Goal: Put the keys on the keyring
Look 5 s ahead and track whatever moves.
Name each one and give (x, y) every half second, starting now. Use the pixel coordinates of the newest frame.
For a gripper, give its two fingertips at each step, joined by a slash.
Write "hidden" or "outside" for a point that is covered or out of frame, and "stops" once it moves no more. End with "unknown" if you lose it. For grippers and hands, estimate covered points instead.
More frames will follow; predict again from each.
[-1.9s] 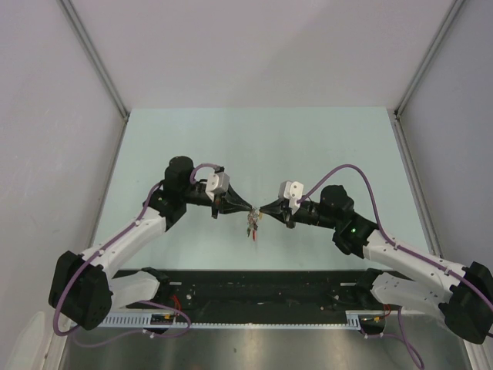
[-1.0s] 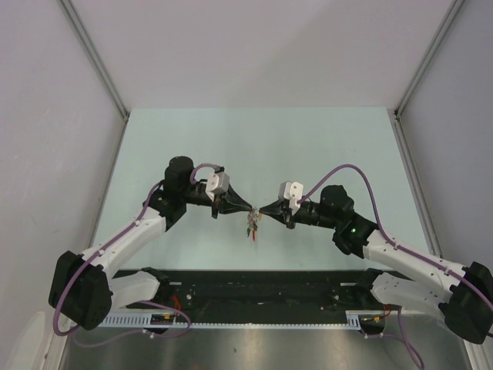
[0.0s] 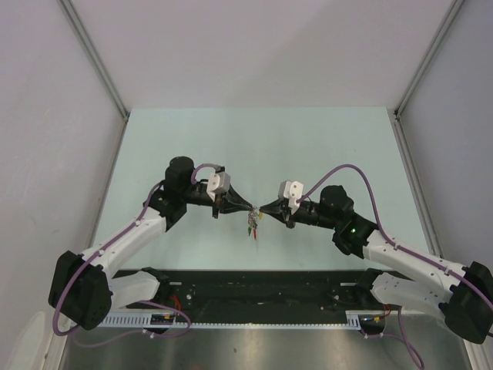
robot's left gripper: (253, 208)/(253, 208) (252, 208)/(252, 208) (252, 208)/(252, 208) (252, 209)/(252, 209) (252, 211)/(252, 211) (254, 215)/(254, 215) (254, 212)/(254, 212) (253, 209)/(253, 209) (250, 209)/(250, 209) (247, 209)/(248, 213) (249, 189)/(251, 197)

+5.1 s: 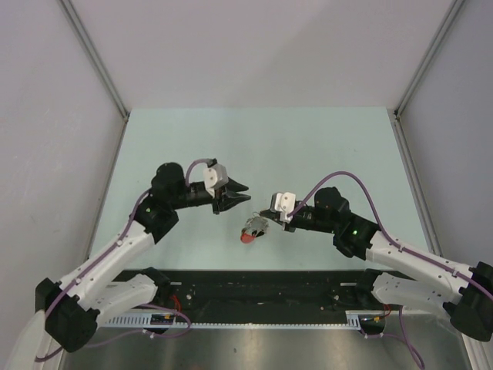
robot's left gripper: (249, 190)/(251, 196) (252, 208)/(252, 213) (258, 212)/(258, 215) (259, 217)/(259, 217) (251, 213)/(251, 213) (252, 208)/(252, 208) (249, 204)/(251, 210) (253, 198)/(254, 209) (257, 196)/(255, 208) (253, 204)/(251, 216) (254, 209)/(251, 222)

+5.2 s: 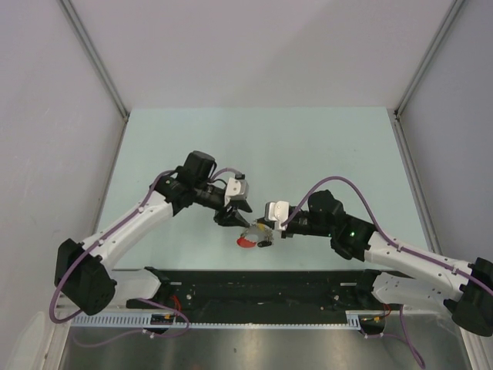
red-handled metal keyring with keys: (254, 236) (254, 239) (252, 241) (251, 241) (252, 241) (250, 244) (250, 244) (251, 243) (252, 243) (250, 240) (240, 234)
robot's left gripper: (252, 213)/(250, 226) (252, 235)/(249, 247) (247, 225)/(246, 236) (253, 208)/(251, 219) (256, 217)/(254, 228) (253, 225)/(251, 236) (254, 227)/(253, 233) (253, 229)/(253, 231) (252, 226)/(252, 226) (249, 217)/(249, 217) (246, 208)/(246, 208)

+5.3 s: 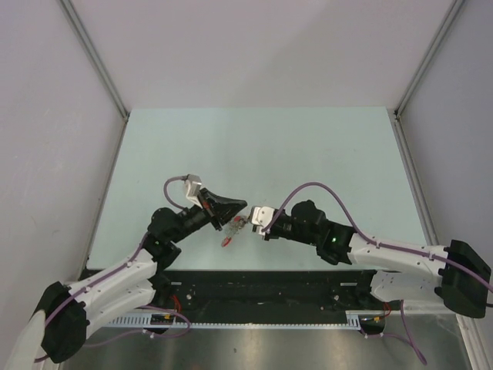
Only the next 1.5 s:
red-handled metal keyring with keys: (234, 230) (266, 207) (297, 185) (329, 163)
robot's left gripper: (246, 202)/(246, 202) (228, 180)/(243, 190) (179, 161)/(205, 161) (155, 170)/(183, 166)
robot's right gripper: (249, 216)/(249, 216) (273, 190)/(273, 190) (312, 148)/(312, 148) (321, 179)/(327, 179)

